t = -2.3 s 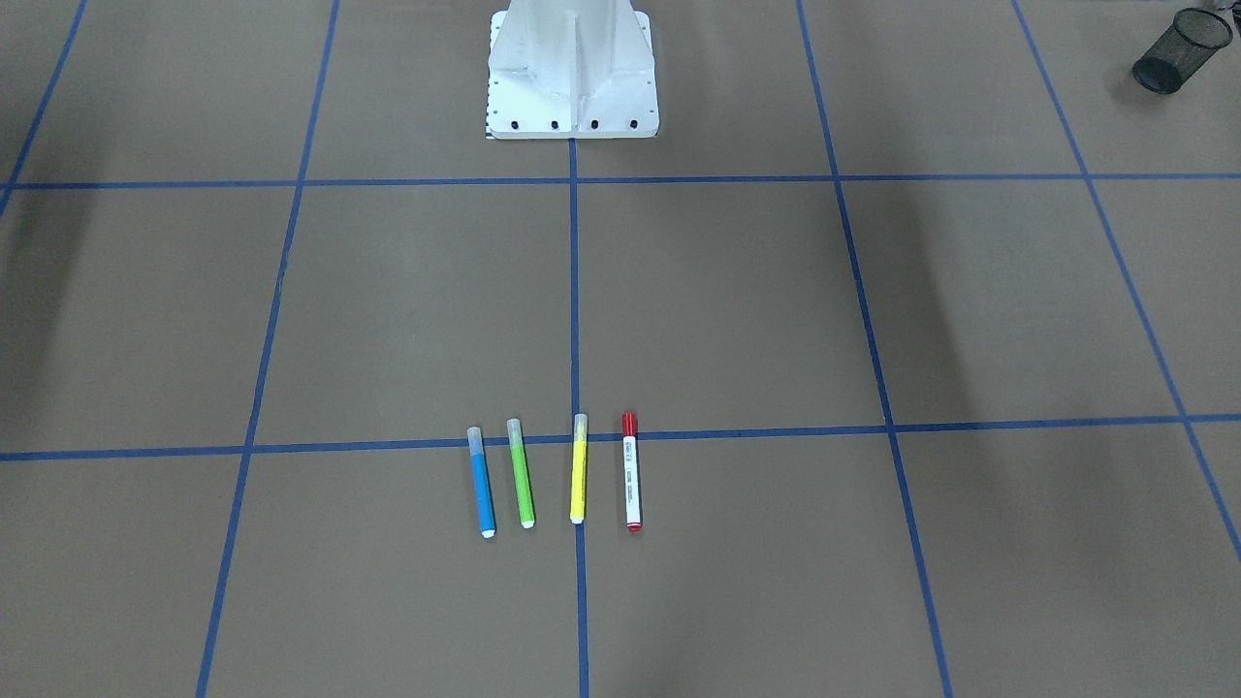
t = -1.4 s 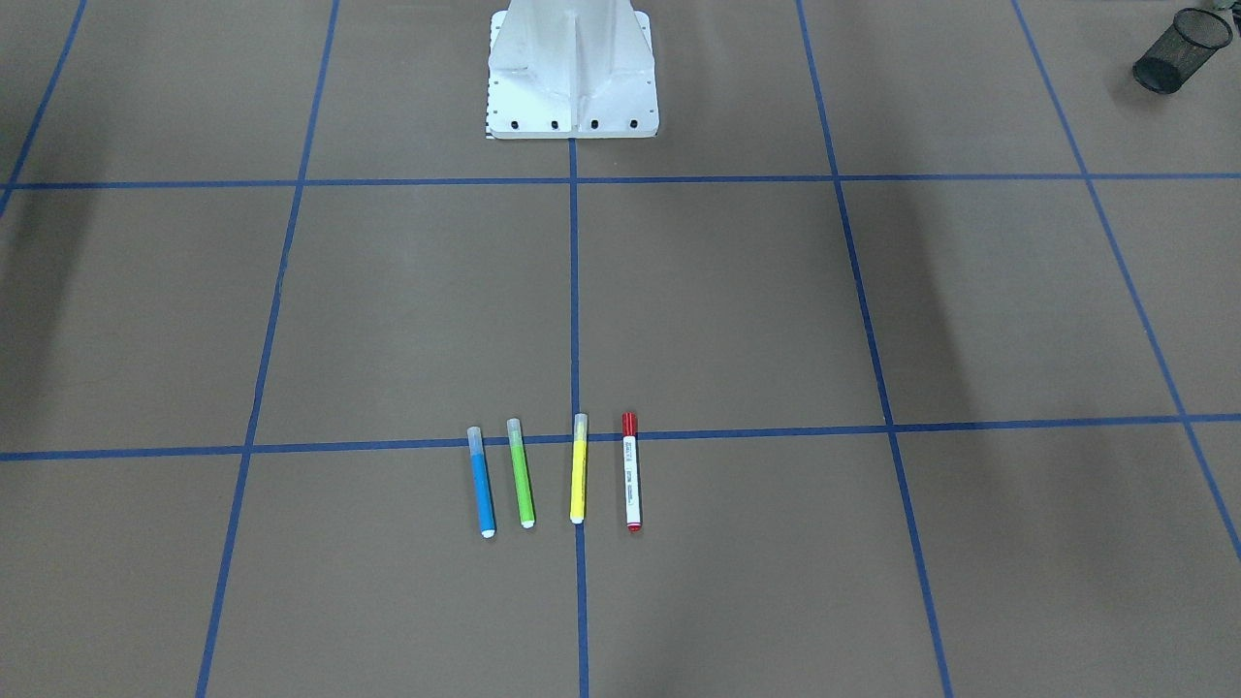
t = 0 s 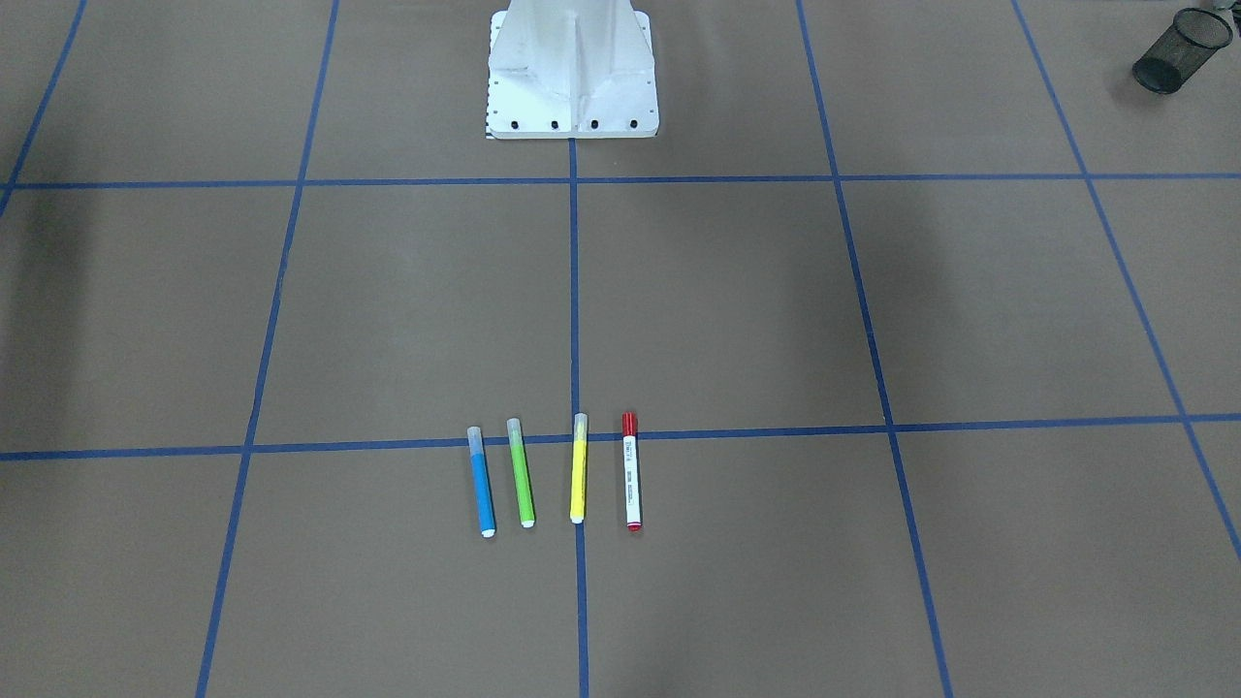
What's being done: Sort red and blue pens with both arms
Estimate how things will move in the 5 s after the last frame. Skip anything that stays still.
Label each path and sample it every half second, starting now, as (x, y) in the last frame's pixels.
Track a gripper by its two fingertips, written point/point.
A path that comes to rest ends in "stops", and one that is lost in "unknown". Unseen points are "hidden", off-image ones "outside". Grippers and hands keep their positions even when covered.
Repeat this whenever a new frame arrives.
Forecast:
robot's left gripper: outside outside/(1194, 342) (1079, 427)/(992, 406) (912, 427)/(832, 406) (754, 410)/(676, 396) (695, 440)/(624, 425) (677, 446)/(612, 436) (666, 444)/(614, 437) (658, 438)/(612, 432) (652, 434)/(611, 428) (645, 431)/(612, 426)
robot's right gripper: outside outside (40, 356)/outside (215, 390)/(131, 407) (302, 423)/(218, 444) (389, 438)/(308, 455) (446, 424)/(367, 441) stops

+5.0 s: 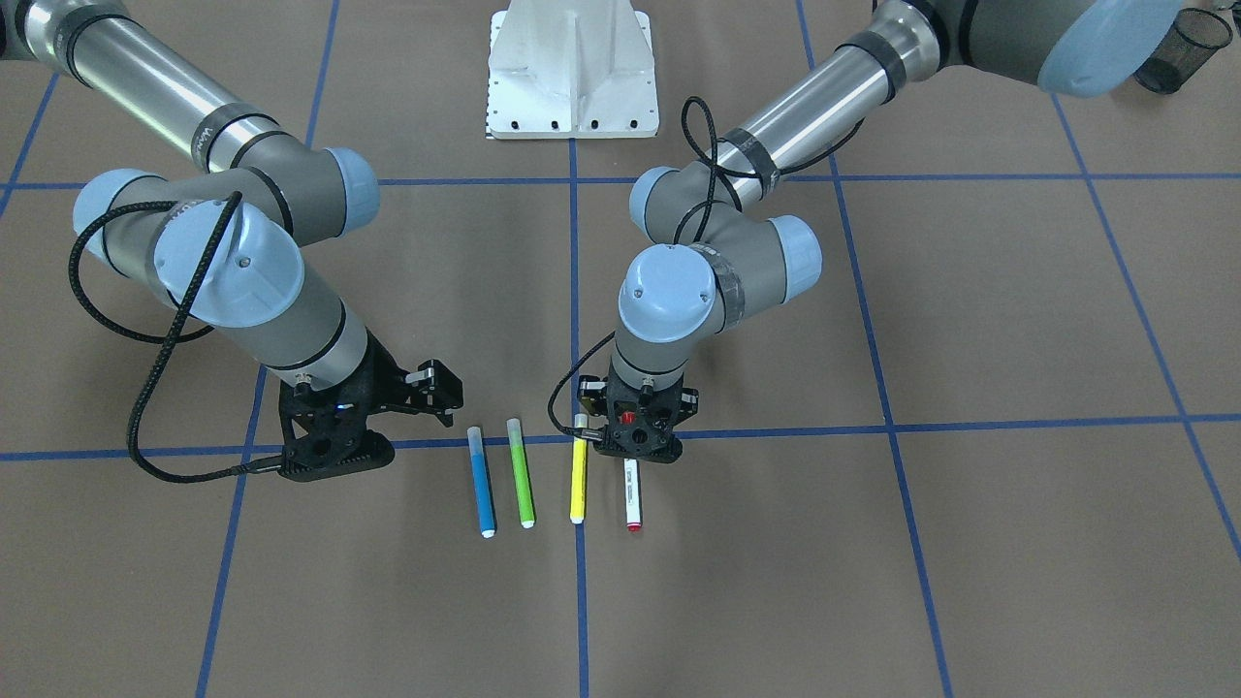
red-capped white marker: (632, 471) (638, 480) (644, 490) (655, 501) (682, 517) (708, 533) (713, 537) (715, 540) (717, 543) (716, 542) (751, 537)
blue marker: (481, 481) (481, 481) (481, 481) (481, 481) (481, 481) (481, 481) (481, 481) (481, 481) (481, 481) (483, 481) (456, 477)
robot's left gripper: (645, 431)/(612, 426) (637, 429)/(618, 426) (643, 440)/(628, 438) (691, 466)/(676, 464) (712, 477)/(697, 476) stops
robot's right gripper: (450, 421)/(372, 437) (450, 421)/(372, 437) (451, 420)/(372, 437) (477, 418)/(399, 435) (518, 434)/(447, 448) (496, 441)/(442, 452) (474, 447)/(438, 455) (487, 438)/(452, 448) (497, 435)/(467, 443) (490, 437)/(472, 442) (493, 441)/(480, 444)

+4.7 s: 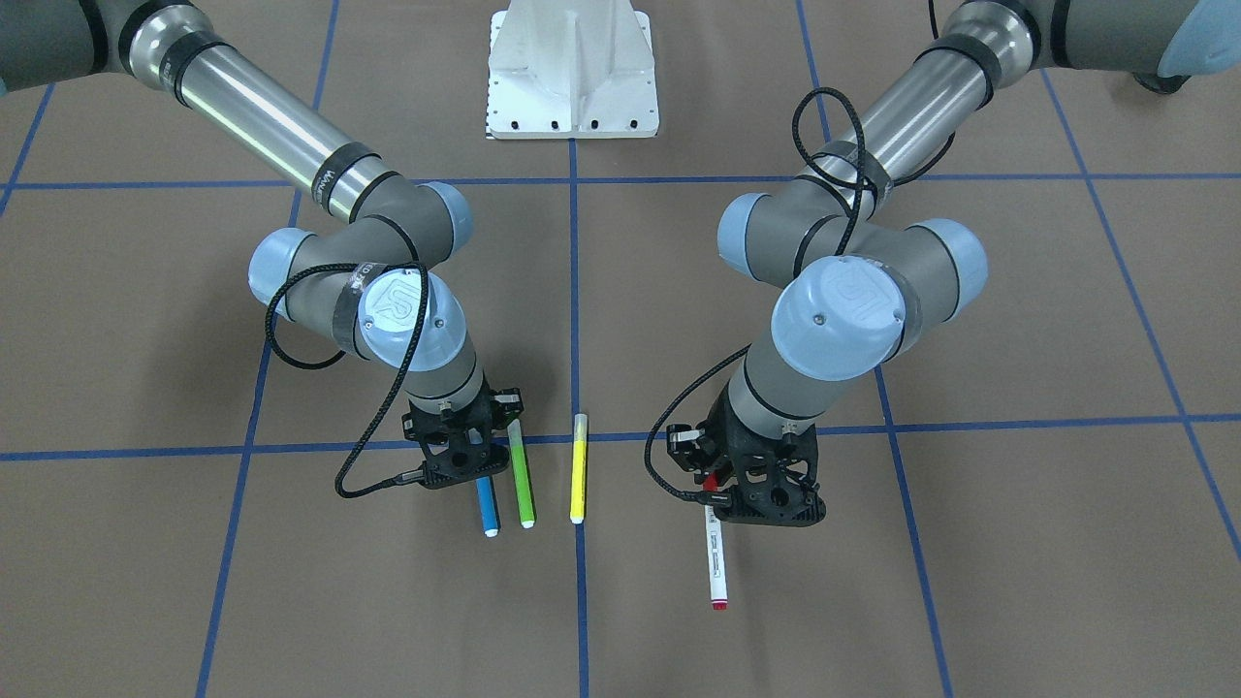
red-capped white marker: (716, 541) (782, 533) (848, 525) (998, 489) (1164, 448) (1174, 345) (1176, 238) (1177, 131) (1165, 107) (1153, 86) (1147, 80)
blue marker: (485, 481) (432, 475) (379, 468) (242, 429) (88, 384) hidden hidden hidden hidden hidden hidden
robot's left gripper: (713, 480)/(697, 478) (718, 479)/(702, 478) (808, 462)/(793, 461) (994, 445)/(981, 447) (1141, 378)/(1132, 382) (1178, 256)/(1171, 260) (1163, 160)/(1158, 164) (1147, 95)/(1145, 99) (1138, 69)/(1137, 74) (1125, 42)/(1123, 47) (1122, 44)/(1119, 48)
robot's right gripper: (488, 438)/(474, 442) (498, 437)/(484, 441) (417, 415)/(402, 417) (267, 372)/(252, 371) (115, 316)/(99, 312) (35, 222)/(21, 217) outside outside outside outside outside

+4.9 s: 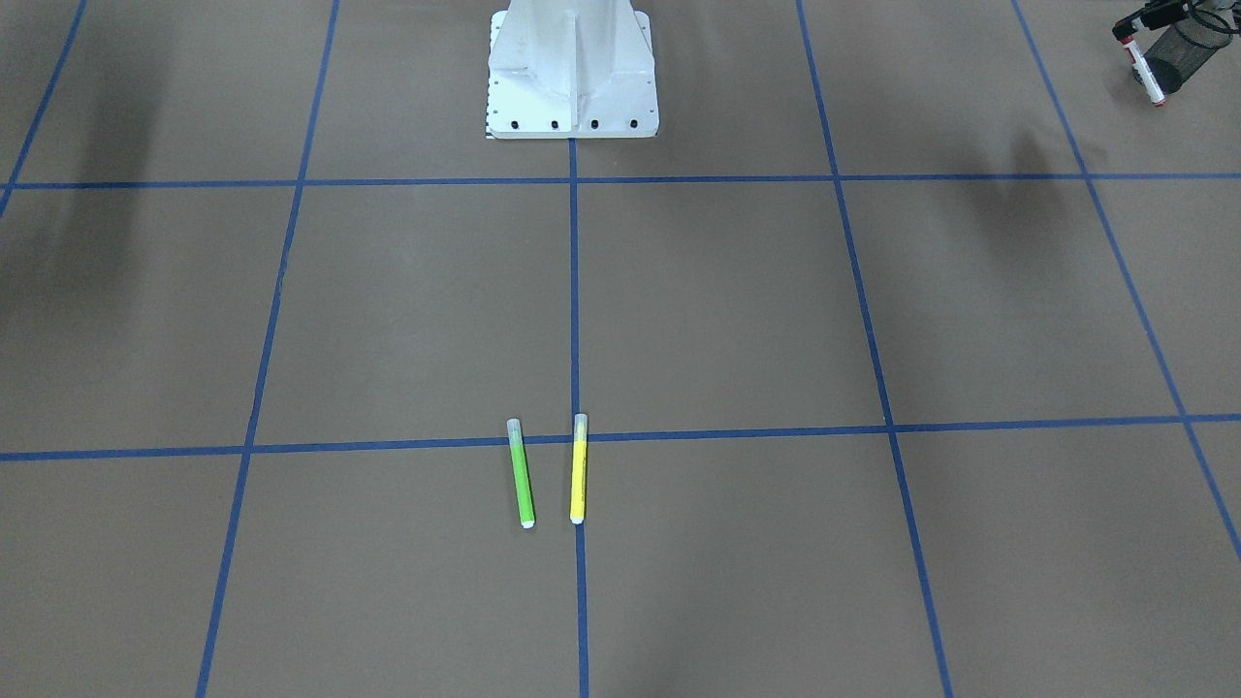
red-capped white marker: (1144, 70) (1157, 109) (1217, 132) hidden hidden hidden (1222, 6) (1210, 7) stops
robot's left gripper: (1120, 35)/(1117, 39) (1145, 90)/(1141, 95) (1191, 106)/(1183, 112) outside/(1238, 83) outside/(1238, 26) outside outside outside stops

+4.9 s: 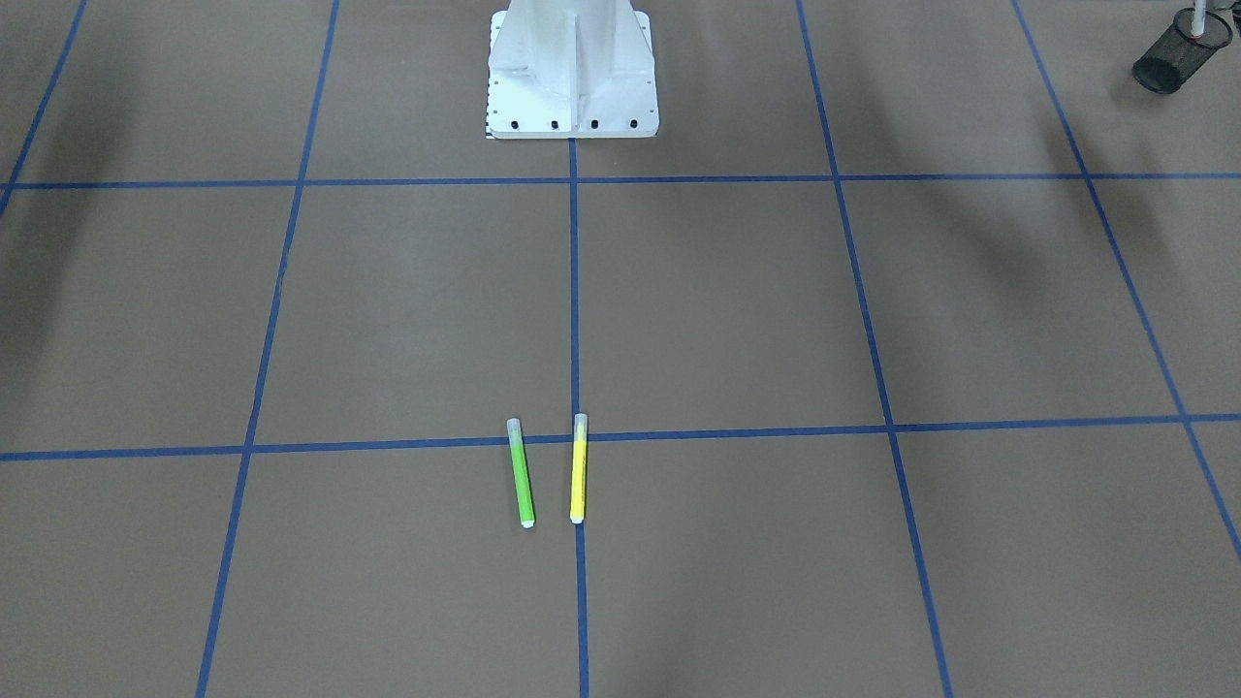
red-capped white marker: (1198, 8) (1207, 5) (1215, 3) (1223, 0) (1218, 1) (1212, 1) (1201, 12) (1181, 42) stops

